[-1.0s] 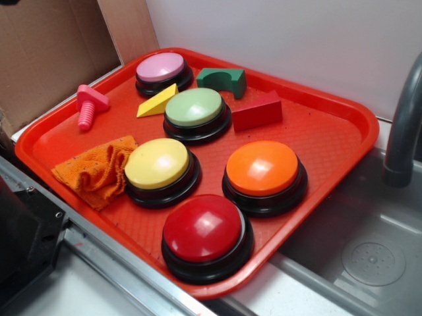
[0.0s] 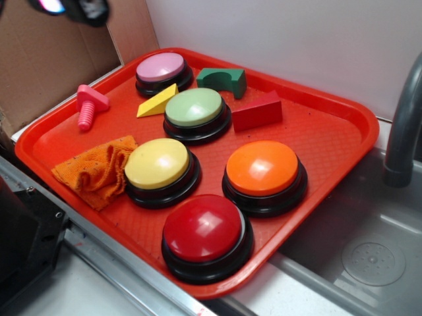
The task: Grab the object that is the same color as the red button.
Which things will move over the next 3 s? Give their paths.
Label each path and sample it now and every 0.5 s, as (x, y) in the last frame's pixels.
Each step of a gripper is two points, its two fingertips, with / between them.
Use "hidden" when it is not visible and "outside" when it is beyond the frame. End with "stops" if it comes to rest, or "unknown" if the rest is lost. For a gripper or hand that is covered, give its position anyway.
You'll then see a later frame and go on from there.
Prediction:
red wedge block: (259, 113) (259, 113) (259, 113) (257, 112) (255, 111) (218, 71) (157, 5)
black robot gripper: (45, 12)/(92, 25) (148, 40)/(196, 56) (220, 76)/(266, 94) (227, 91)/(267, 109) (235, 105)/(269, 124) (208, 70)/(238, 87) (158, 1)/(187, 15)

